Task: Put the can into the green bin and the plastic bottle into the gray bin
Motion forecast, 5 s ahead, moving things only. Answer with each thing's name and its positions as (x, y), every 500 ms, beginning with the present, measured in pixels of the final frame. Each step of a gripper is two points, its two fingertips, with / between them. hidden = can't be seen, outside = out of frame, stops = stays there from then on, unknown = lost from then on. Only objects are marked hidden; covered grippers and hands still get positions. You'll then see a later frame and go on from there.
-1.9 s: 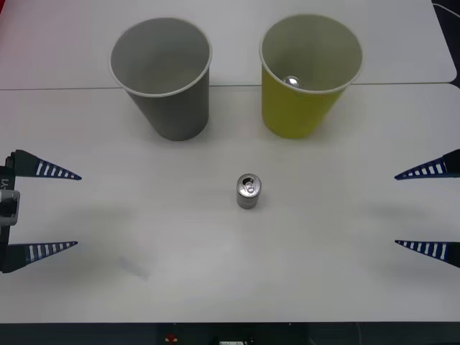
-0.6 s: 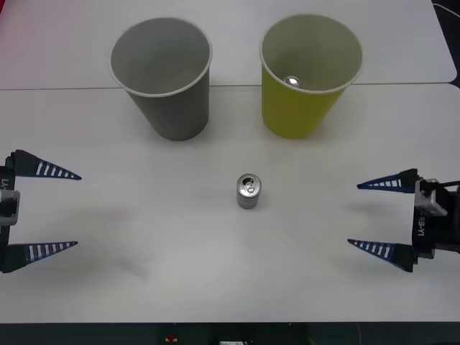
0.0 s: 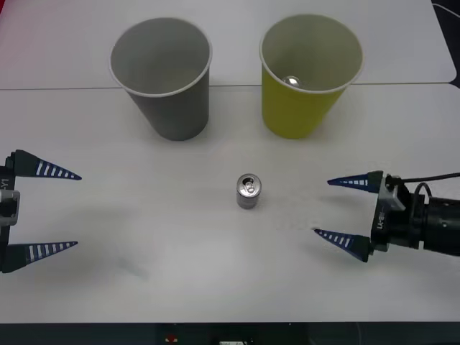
black Pepsi can: (249, 191) (249, 191) (249, 191) (249, 191) (249, 191) (248, 190) (250, 189) (257, 185) (273, 182) (303, 172) (343, 150)
robot's right gripper: (318, 228)/(330, 184) (284, 219)/(300, 180) (259, 214)/(275, 178) (243, 213)/(259, 176) (231, 210)/(247, 173) (233, 198)/(241, 180) (238, 188)/(239, 186) (245, 184)/(246, 182) (256, 182)/(257, 179) (286, 171)/(287, 168) (326, 149)/(327, 147)

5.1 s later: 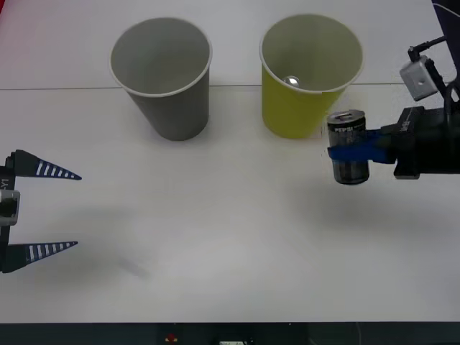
black Pepsi can: (349, 147) (375, 125) (384, 81) (361, 50) (341, 40) (330, 40) (308, 58) (288, 79) (288, 83) stops
robot's right gripper: (329, 145)/(330, 144) (355, 126)/(357, 124) (364, 84)/(366, 82) (344, 55)/(346, 53) (328, 46)/(330, 44) (319, 45)/(322, 44) (306, 48)/(326, 31) (304, 42)/(334, 13) (319, 39)/(344, 9) (346, 79)/(357, 37) (358, 126)/(364, 75)

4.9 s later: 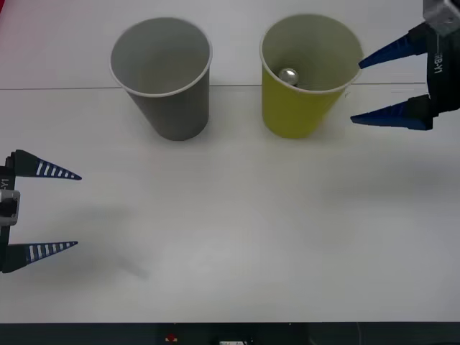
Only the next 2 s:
robot's right gripper: (355, 114)/(363, 65) (359, 152)/(366, 98) (365, 182)/(370, 125) (367, 209)/(371, 150) (369, 221)/(371, 162)

